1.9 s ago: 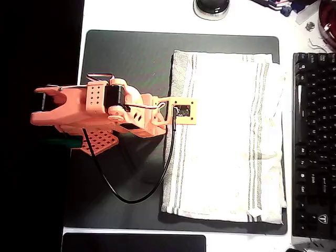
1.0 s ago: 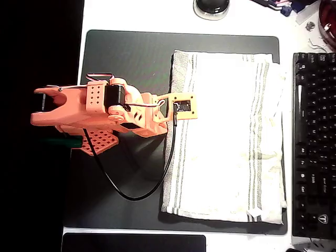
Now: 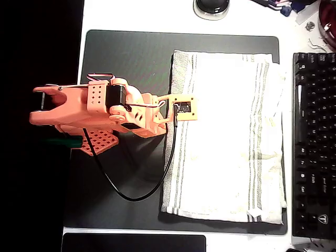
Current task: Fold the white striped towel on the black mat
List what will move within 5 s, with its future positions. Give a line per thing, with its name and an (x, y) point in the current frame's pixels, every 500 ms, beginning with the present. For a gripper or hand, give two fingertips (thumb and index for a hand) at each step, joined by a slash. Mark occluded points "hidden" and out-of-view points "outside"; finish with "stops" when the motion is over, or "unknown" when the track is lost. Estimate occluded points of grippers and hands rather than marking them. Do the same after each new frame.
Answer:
orange robot gripper: (157, 116)/(158, 121) (158, 108)/(158, 112) (166, 85)/(166, 89) (183, 62)/(183, 67) (196, 47)/(197, 52) (209, 40)/(210, 47) (217, 41)/(216, 49) (222, 43)/(220, 54) (223, 48)/(220, 61) (223, 52)/(219, 63) (222, 54)/(220, 60)
human hand: outside outside outside outside (40, 195)/(27, 192) (55, 188)/(44, 185) (72, 182)/(63, 180) (81, 182)/(73, 180) (84, 186)/(76, 186) (85, 186)/(76, 188) (84, 184)/(75, 185)

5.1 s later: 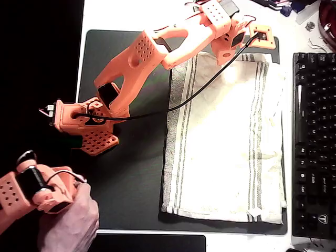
white striped towel: (224, 138) (224, 134) (224, 133) (225, 133) (225, 147) (224, 169) (223, 173) stops
orange robot gripper: (222, 54)/(220, 60) (219, 47)/(218, 52) (219, 51)/(219, 56) (222, 62)/(221, 68) (219, 101)/(217, 106) (211, 156)/(209, 161) (205, 187)/(201, 194) (196, 179)/(193, 187) (185, 146)/(185, 155) (175, 118)/(177, 129) (168, 118)/(169, 128)
human hand: (84, 184)/(75, 185) (71, 188)/(60, 187) outside outside outside outside outside outside outside outside outside

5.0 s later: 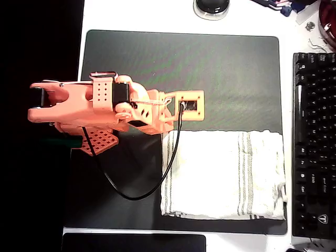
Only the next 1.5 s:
orange robot gripper: (168, 118)/(169, 128) (165, 117)/(167, 127) (162, 117)/(163, 128) (159, 118)/(160, 128)

